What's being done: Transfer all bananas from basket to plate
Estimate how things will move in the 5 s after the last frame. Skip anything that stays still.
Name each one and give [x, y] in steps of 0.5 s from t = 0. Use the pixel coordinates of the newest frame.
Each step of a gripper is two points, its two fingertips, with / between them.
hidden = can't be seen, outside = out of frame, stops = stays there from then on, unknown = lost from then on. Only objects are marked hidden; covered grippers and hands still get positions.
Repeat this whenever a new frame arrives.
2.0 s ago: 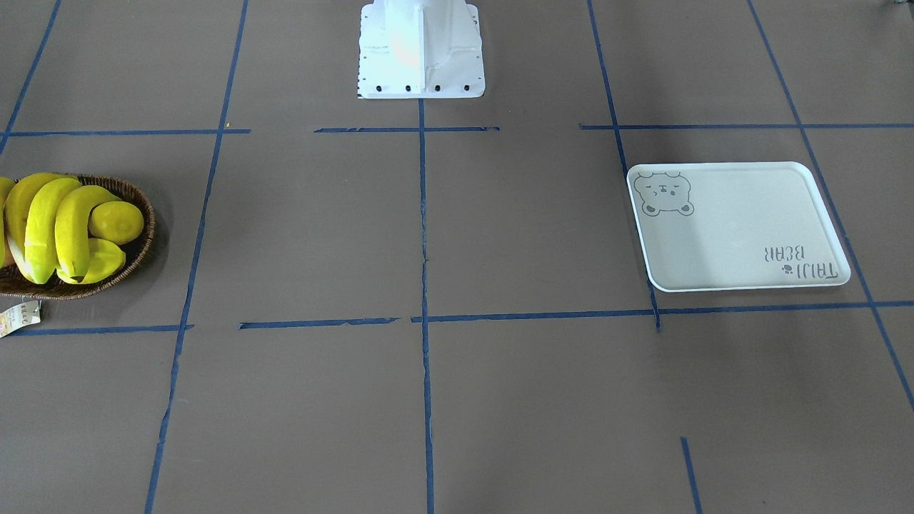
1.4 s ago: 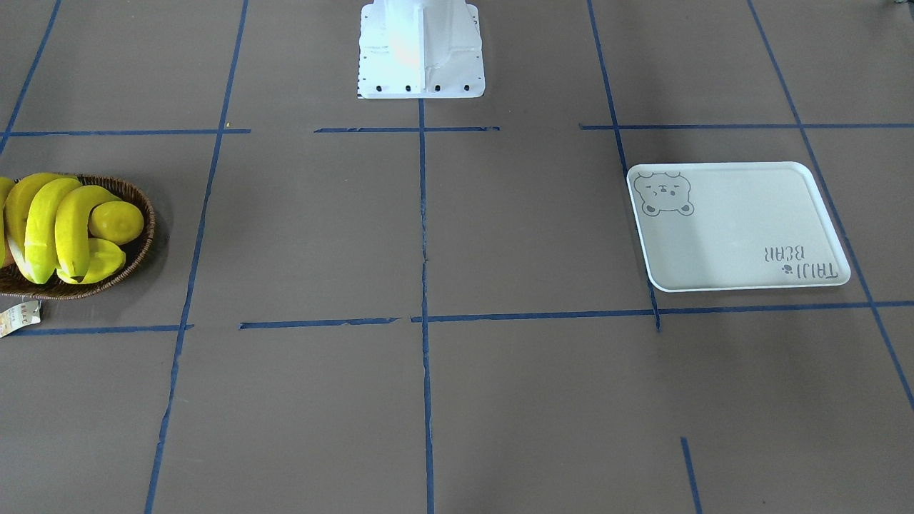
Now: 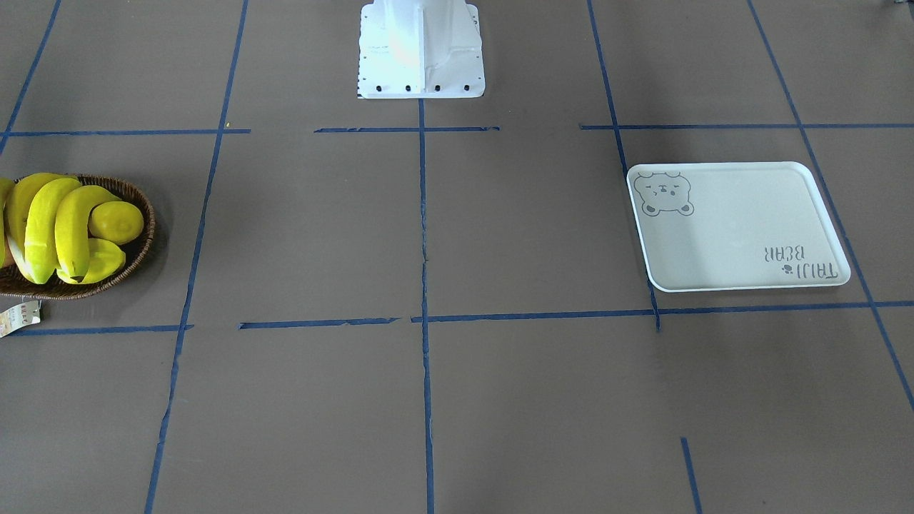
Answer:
yellow banana: [1, 218] [1, 218] [1, 218] [1, 218] [1, 217] [1, 216] [2, 199] [2, 174] [3, 148] [37, 152] [106, 174]
robot's right gripper: outside outside outside [4, 194]/outside [5, 193]/outside [6, 194]/outside outside outside outside [28, 91]/[3, 103] [132, 151]/[107, 164]

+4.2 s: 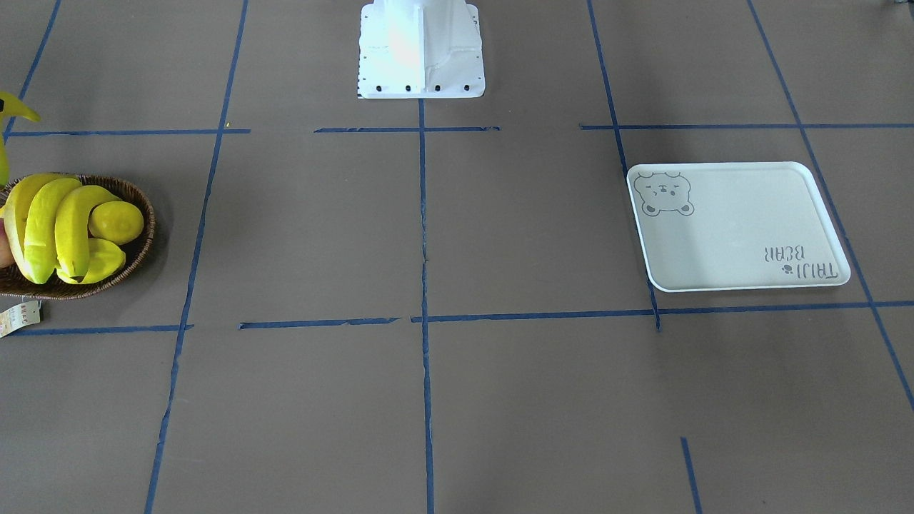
yellow banana: [3, 137] [65, 165] [153, 170] [259, 160] [365, 150] [421, 145] [427, 143] [428, 143] [429, 144] [441, 151] [461, 163]
robot's left gripper: outside outside outside [875, 221]/[836, 217] [740, 224]/[709, 214] [589, 200]/[564, 189] [482, 177]/[451, 158] [455, 167]/[422, 148] [442, 158]/[408, 140] [429, 157]/[409, 146] [428, 159]/[412, 151]
robot's right gripper: [5, 107]/outside [53, 109]/[27, 122] [210, 170]/[184, 182] [325, 160]/[300, 170] [408, 130]/[385, 141] [434, 116]/[412, 129] [439, 114]/[417, 126] [440, 112]/[418, 124] [440, 112]/[418, 125] [441, 112]/[419, 125] [448, 98]/[406, 124]

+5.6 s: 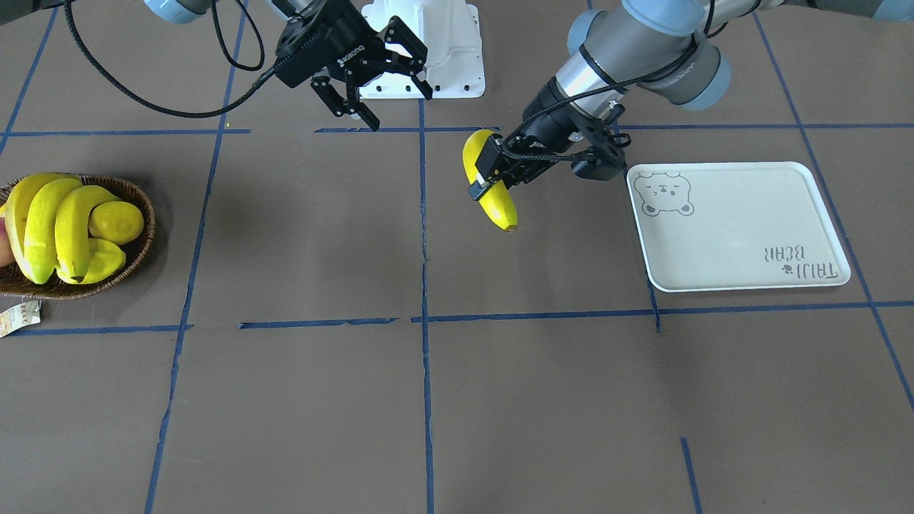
yellow banana: [487, 178] [608, 201] [730, 224] [795, 236] stops
robot's left gripper: [493, 197]/[477, 196] [623, 206]/[604, 210] [761, 243]/[742, 251] [808, 254]/[789, 263] [815, 242]/[796, 252] [814, 232]/[785, 246] [818, 224]/[775, 244] [818, 225]/[774, 242] [811, 226]/[767, 241] stops
robot's right gripper: [427, 99]/[379, 128] [381, 126]/[333, 149] [346, 145]/[296, 161] [344, 146]/[294, 162] [343, 148]/[292, 163] [341, 149]/[290, 164] [323, 155]/[271, 168] [203, 177]/[142, 189] [98, 186]/[35, 195] [65, 175]/[8, 184] [52, 187]/[9, 195]

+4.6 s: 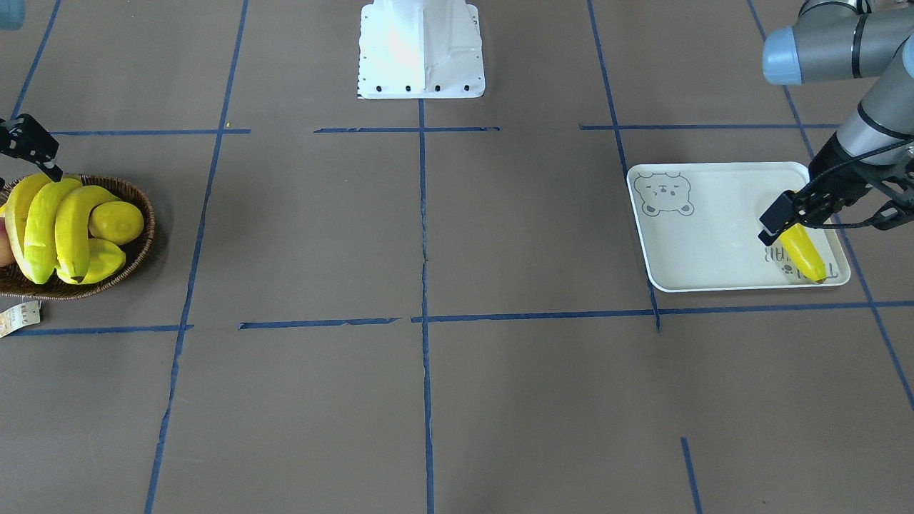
greenish-yellow banana: [44, 227] [44, 227] [44, 227] [43, 228] [42, 229] [41, 231] [41, 231] [41, 231] [41, 231] [32, 215] [21, 195]
robot's right gripper: [59, 177]/[4, 186] [52, 189]/[12, 196] [57, 195]/[19, 201] [70, 195]/[34, 202] [68, 196]/[35, 202] [67, 194]/[38, 200] [66, 195]/[37, 201] [65, 195]/[36, 201] [63, 197]/[38, 201] [49, 193]/[26, 197] [26, 165]/[5, 170]

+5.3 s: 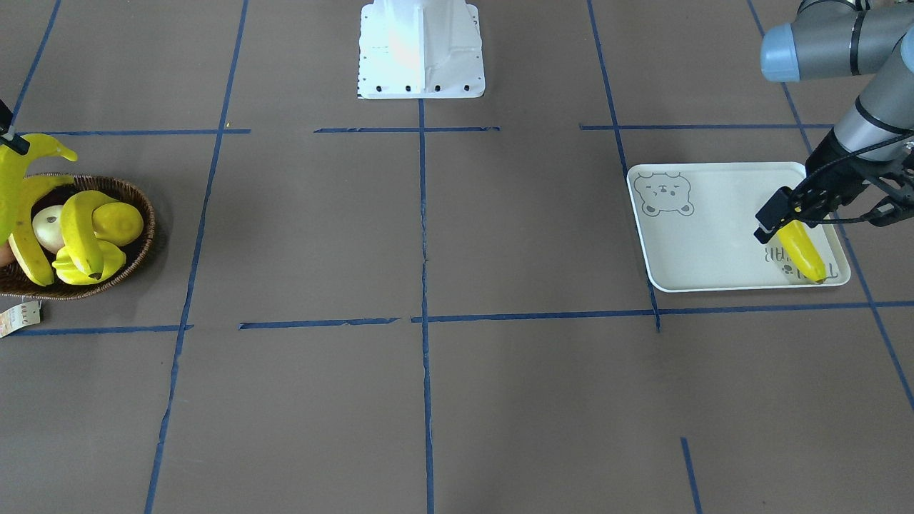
greenish-yellow banana: [13, 181] [124, 211] [221, 209] [306, 185] [392, 161] [412, 156] [414, 156] [416, 156] [423, 164] [430, 173] [471, 185]
robot's left gripper: [803, 225]/[758, 239] [720, 234]/[673, 242] [596, 217]/[556, 215] [522, 197]/[486, 184] [470, 172]/[431, 153] [439, 159]/[399, 138] [428, 162]/[388, 143] [421, 163]/[387, 147] [410, 162]/[394, 155] [414, 166]/[398, 159] [443, 197]/[426, 193]
robot's right gripper: [29, 151]/[9, 158] [126, 176]/[105, 187] [275, 176]/[254, 186] [382, 145]/[362, 155] [417, 122]/[398, 134] [424, 117]/[404, 129] [424, 116]/[404, 128] [424, 116]/[404, 128] [424, 116]/[405, 128] [433, 99]/[390, 127] [428, 72]/[381, 107]

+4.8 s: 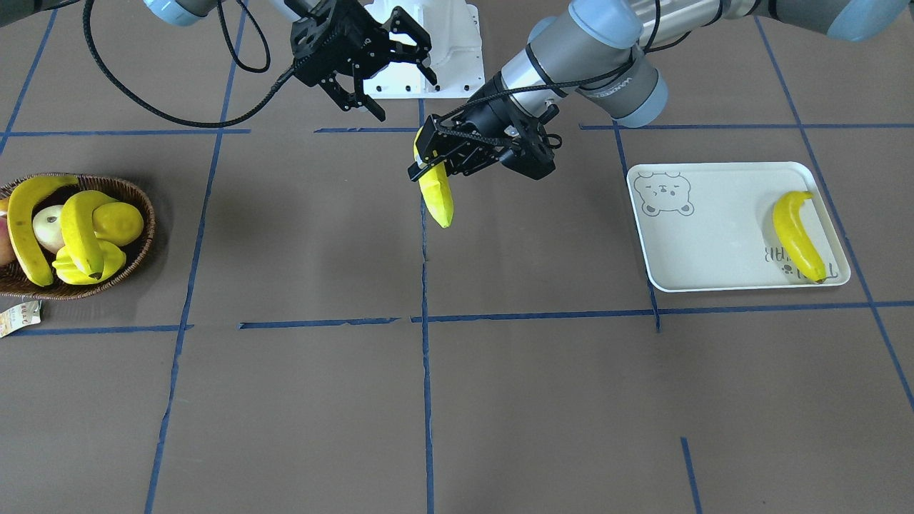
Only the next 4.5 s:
greenish-yellow banana: [434, 178] [521, 193] [608, 208] [685, 221] [718, 229] [751, 237] [763, 240] stops
robot's left gripper: [427, 182]/[410, 176] [485, 220]/[469, 219] [595, 237]/[577, 240] [694, 230]/[678, 236] [749, 235]/[732, 242] [767, 241]/[749, 248] [787, 237]/[750, 251] [788, 233]/[743, 248] [741, 221]/[695, 227] [709, 222]/[663, 227]
robot's right gripper: [433, 84]/[386, 117] [409, 64]/[363, 99] [364, 83]/[317, 113] [357, 95]/[309, 123] [356, 98]/[308, 125] [356, 97]/[308, 124] [355, 95]/[307, 123] [306, 119]/[257, 141] [222, 152]/[170, 166] [159, 163]/[103, 176]

